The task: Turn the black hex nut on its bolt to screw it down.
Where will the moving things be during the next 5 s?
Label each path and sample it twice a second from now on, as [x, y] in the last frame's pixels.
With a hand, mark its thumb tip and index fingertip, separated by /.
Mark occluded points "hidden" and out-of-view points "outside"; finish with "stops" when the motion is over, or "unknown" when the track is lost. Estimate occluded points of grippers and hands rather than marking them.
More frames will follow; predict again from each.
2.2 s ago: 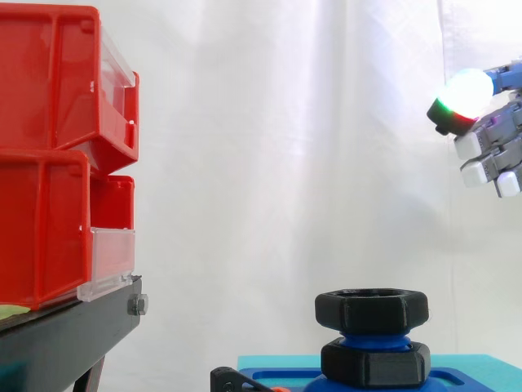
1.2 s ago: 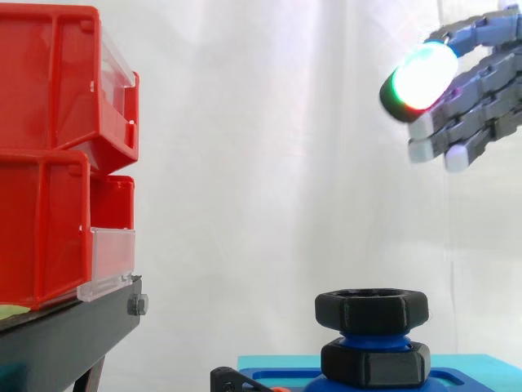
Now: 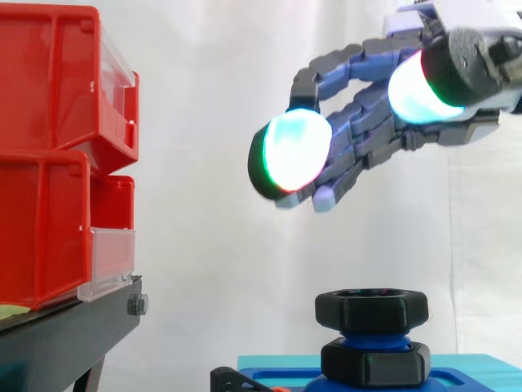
five-fingered robot hand: [394, 94]/[284, 185] [376, 173]/[277, 252] [372, 219]/[277, 293] [368, 219]/[278, 307] [355, 203]/[276, 316] [360, 217]/[289, 333] [367, 227]/[297, 341] [378, 228]/[299, 334] [389, 225]/[311, 321] [385, 200]/[314, 296] [378, 182]/[304, 284]

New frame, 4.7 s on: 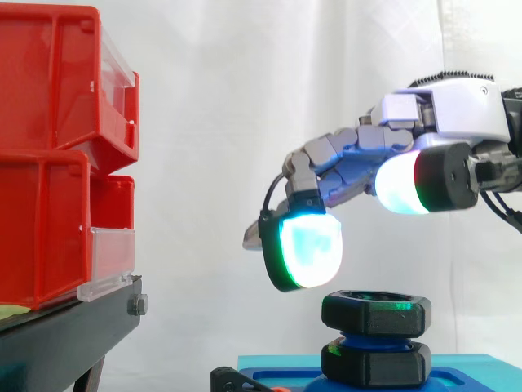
five-fingered robot hand: [379, 185]/[312, 282] [377, 180]/[298, 285] [376, 175]/[285, 289] [380, 201]/[290, 311] [383, 229]/[299, 330] [386, 235]/[317, 320] [368, 189]/[299, 267] [359, 175]/[279, 263] [350, 229]/[266, 319] [337, 243]/[253, 335] [339, 232]/[257, 331]

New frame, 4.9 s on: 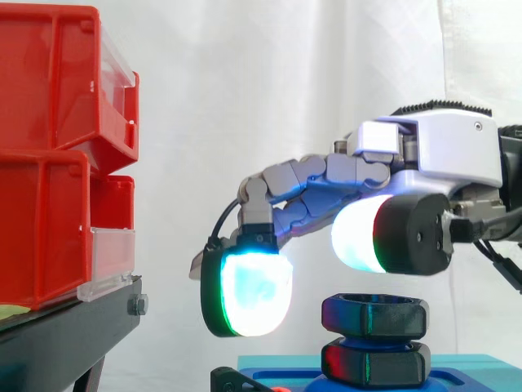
black hex nut: [375, 317] [375, 317] [376, 317] [376, 317] [379, 316] [386, 317] [379, 319] [379, 319] [379, 319] [380, 319] [383, 318]
five-fingered robot hand: [336, 234]/[254, 331] [351, 228]/[268, 333] [358, 230]/[281, 337] [365, 232]/[295, 340] [376, 238]/[306, 340] [394, 247]/[316, 334] [396, 180]/[332, 279] [373, 159]/[295, 272] [360, 156]/[271, 279] [381, 208]/[298, 332] [388, 216]/[304, 328]

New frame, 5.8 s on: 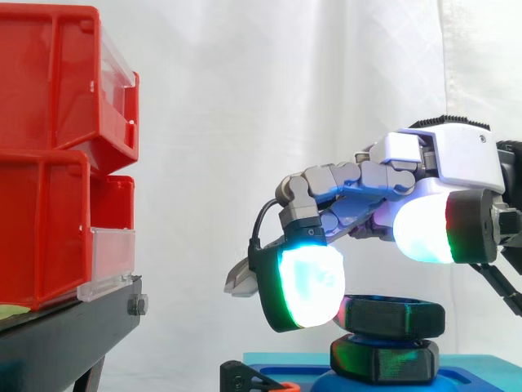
black hex nut: [389, 317] [382, 321] [378, 323] stops
five-fingered robot hand: [398, 228]/[314, 322] [407, 204]/[341, 290] [407, 167]/[348, 249] [391, 148]/[324, 242] [376, 174]/[300, 287] [382, 209]/[299, 333] [385, 256]/[305, 378] [384, 266]/[316, 389] [391, 270]/[325, 390] [385, 251]/[316, 370] [383, 241]/[308, 354]

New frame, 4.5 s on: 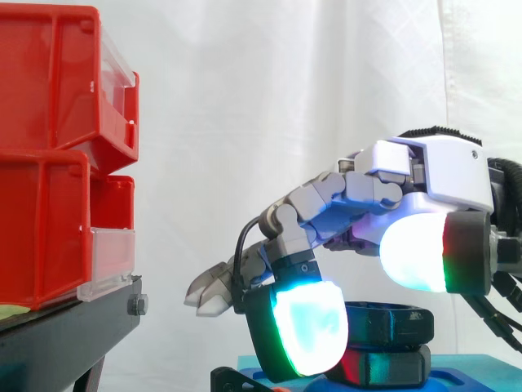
five-fingered robot hand: [385, 251]/[316, 370] [383, 241]/[308, 354] [390, 245]/[303, 342] [400, 240]/[317, 325] [398, 217]/[331, 302] [388, 208]/[311, 307] [378, 200]/[291, 312] [373, 201]/[281, 322] [374, 218]/[285, 338] [376, 234]/[289, 354] [384, 249]/[298, 366]

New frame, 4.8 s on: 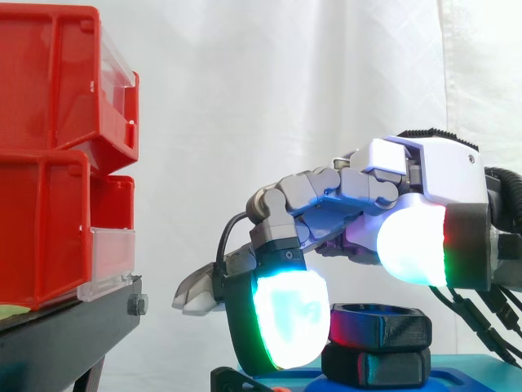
five-fingered robot hand: [382, 242]/[294, 363] [387, 260]/[304, 370] [392, 269]/[304, 366] [396, 269]/[302, 355] [398, 265]/[304, 347] [404, 259]/[312, 335] [386, 203]/[293, 282] [375, 207]/[276, 288] [380, 251]/[273, 340] [390, 277]/[287, 372] [399, 293]/[304, 388]

